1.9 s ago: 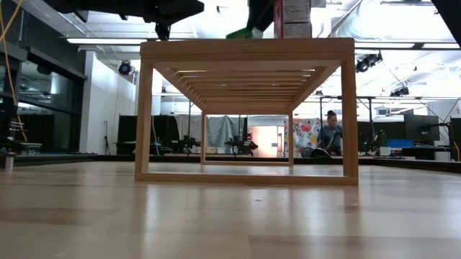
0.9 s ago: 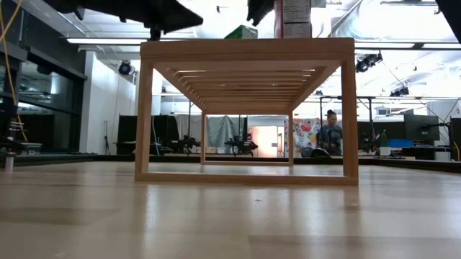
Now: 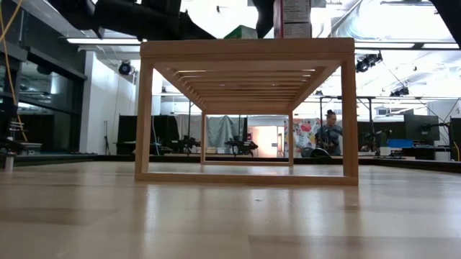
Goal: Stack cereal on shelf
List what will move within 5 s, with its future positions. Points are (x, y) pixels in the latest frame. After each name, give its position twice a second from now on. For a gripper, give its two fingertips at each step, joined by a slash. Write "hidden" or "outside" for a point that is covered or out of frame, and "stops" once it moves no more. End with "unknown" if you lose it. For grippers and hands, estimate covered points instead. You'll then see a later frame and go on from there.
green box: (241, 44) (241, 44) (241, 44) (242, 44) (246, 44) (246, 44) (247, 44) (254, 43) (255, 43) (256, 43) (258, 43)
robot's left gripper: (217, 40)/(217, 40) (223, 48)/(223, 48) (224, 51)/(224, 51) (225, 50)/(225, 50) (225, 52)/(225, 52) (227, 51)/(227, 51) (231, 70)/(231, 70) (242, 66)/(242, 66) (244, 69)/(244, 69) (244, 69)/(244, 69) (247, 62)/(247, 62)
robot's right gripper: (258, 40)/(258, 40) (255, 41)/(255, 41) (257, 38)/(257, 38) (256, 33)/(256, 33) (266, 12)/(266, 12) (313, 23)/(313, 23) (305, 55)/(305, 55) (303, 63)/(303, 63) (303, 63)/(303, 63) (298, 61)/(298, 61) (297, 61)/(297, 61)

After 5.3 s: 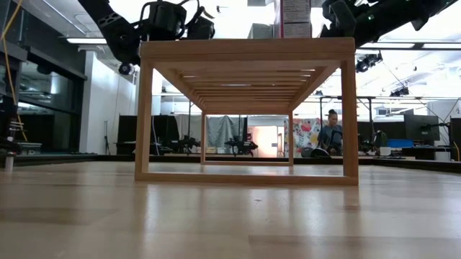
robot's left gripper: (249, 65)/(249, 65) (245, 70)/(245, 70) (252, 61)/(252, 61) (252, 62)/(252, 62) (251, 63)/(251, 63) (224, 62)/(224, 62) (209, 38)/(209, 38) (209, 35)/(209, 35) (210, 33)/(210, 33) (212, 27)/(212, 27) (212, 24)/(212, 24)
robot's right gripper: (297, 61)/(297, 61) (295, 55)/(295, 55) (292, 60)/(292, 60) (293, 63)/(293, 63) (293, 61)/(293, 61) (319, 41)/(319, 41) (326, 34)/(326, 35) (336, 7)/(340, 26) outside outside outside

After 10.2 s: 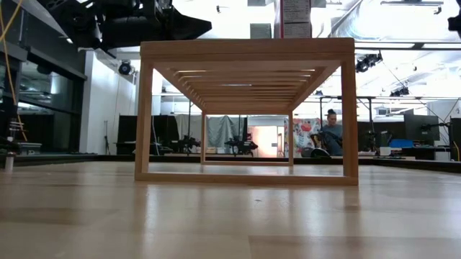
red cereal box: (293, 10) (293, 10) (293, 10) (293, 10) (293, 10) (293, 10) (300, 10) (303, 10) (306, 10) (302, 10) (302, 10)
red cereal box: hidden hidden hidden hidden (230, 0) (249, 2) (249, 6) stops
robot's right gripper: outside outside outside outside outside outside outside outside outside/(256, 3) outside outside

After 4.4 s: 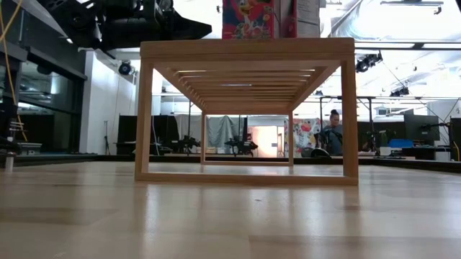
red cereal box: (302, 10) (302, 10) (302, 10) (302, 10) (302, 10) (302, 10) (302, 10) (299, 10) (291, 10) stops
robot's left gripper: (212, 28)/(212, 28) (209, 24)/(209, 24) (201, 8)/(201, 8) outside outside (232, 4)/(232, 4) (234, 6)/(234, 6) (236, 18)/(236, 18) (239, 32)/(239, 32) (241, 29)/(241, 29) (246, 32)/(246, 32)
robot's right gripper: outside outside (364, 21)/(364, 22) (338, 60)/(338, 60) (315, 45)/(315, 45) (313, 40)/(313, 40) (309, 35)/(309, 35) (309, 28)/(309, 28) (307, 31)/(307, 31) (308, 23)/(308, 23) (313, 27)/(313, 27)

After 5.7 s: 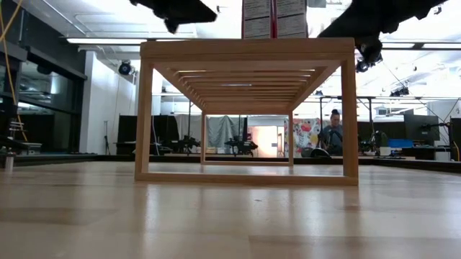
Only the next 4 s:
robot's left gripper: (216, 19)/(216, 19) (167, 35)/(167, 35) (141, 48)/(141, 48) (130, 52)/(130, 52) (126, 48)/(126, 48) (125, 59)/(125, 59) (125, 61)/(125, 61) (110, 56)/(110, 56) (108, 50)/(108, 50)
robot's right gripper: (321, 37)/(321, 37) (332, 25)/(332, 25) (336, 27)/(336, 27) (367, 57)/(367, 57) (355, 48)/(355, 48) (352, 60)/(352, 60) (353, 81)/(353, 81) (356, 102)/(356, 102) (360, 59)/(360, 59)

